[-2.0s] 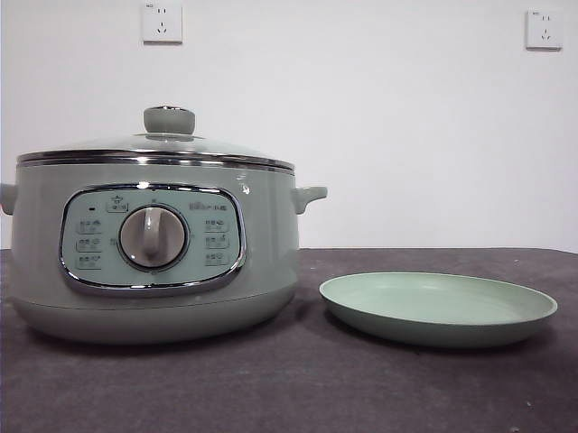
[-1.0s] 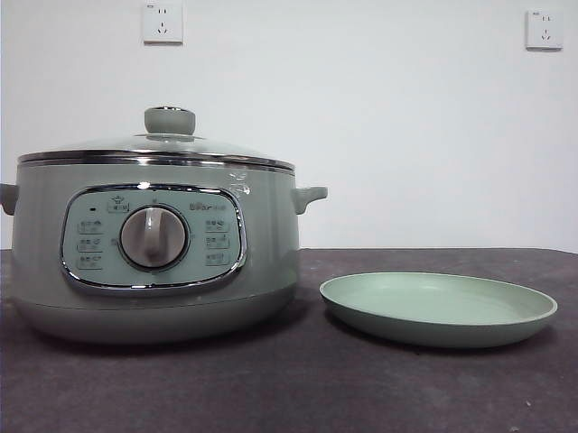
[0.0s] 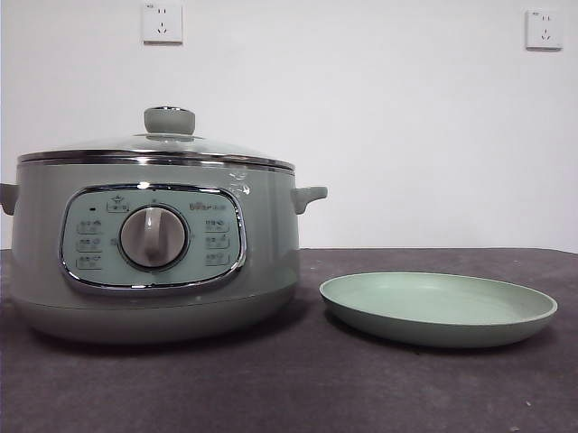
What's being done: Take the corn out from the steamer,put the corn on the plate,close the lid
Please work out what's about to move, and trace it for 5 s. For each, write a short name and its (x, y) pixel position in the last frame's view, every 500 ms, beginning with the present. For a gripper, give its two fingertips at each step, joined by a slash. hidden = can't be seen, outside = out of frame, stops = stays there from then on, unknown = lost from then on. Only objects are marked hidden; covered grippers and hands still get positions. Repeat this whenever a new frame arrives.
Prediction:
glass steamer lid with knob: (157, 144) (157, 144) (157, 144) (157, 144) (157, 144) (146, 123) (90, 18) hidden hidden (36, 1) (53, 0)
yellow corn cob: hidden hidden hidden hidden hidden hidden hidden hidden hidden (193, 149) (362, 94)
left gripper: outside (81, 56)/(128, 16) (140, 103)/(187, 84) (155, 132)/(204, 120) (157, 132)/(200, 126) (150, 115)/(192, 110) outside outside outside outside outside
right gripper: outside outside outside outside outside (525, 0)/(540, 36) (362, 6)/(401, 73) (203, 64)/(265, 120) (164, 205)/(216, 206) (172, 162)/(210, 154) (340, 108)/(371, 93)

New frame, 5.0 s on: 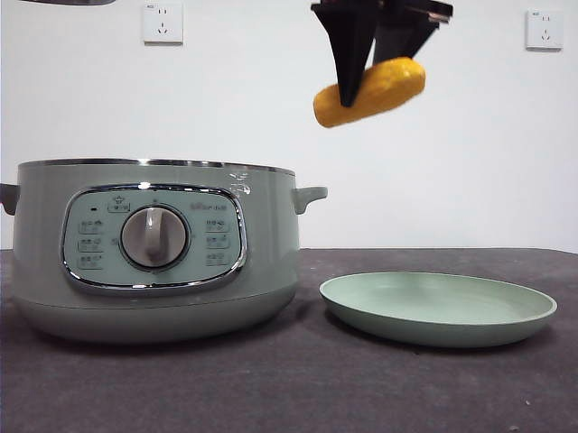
glass steamer lid with knob: (54, 0) (50, 1) (47, 5) (62, 12) (103, 40) (138, 114) (155, 141) (159, 145) stops
yellow corn cob: (369, 92) (427, 225) (436, 285) (434, 297) stops
left gripper: outside outside outside outside (101, 11)/(144, 7) (135, 91)/(180, 87) (155, 127)/(198, 123) (159, 132)/(201, 129) (137, 107)/(204, 93) outside outside
right gripper: (347, 106)/(377, 90) (403, 235)/(436, 218) (410, 291)/(451, 279) (406, 276)/(466, 274) (422, 185)/(483, 194) (447, 136)/(511, 149) (463, 133)/(528, 144) (467, 134)/(530, 145) (468, 135)/(531, 146) (493, 112)/(508, 114) outside

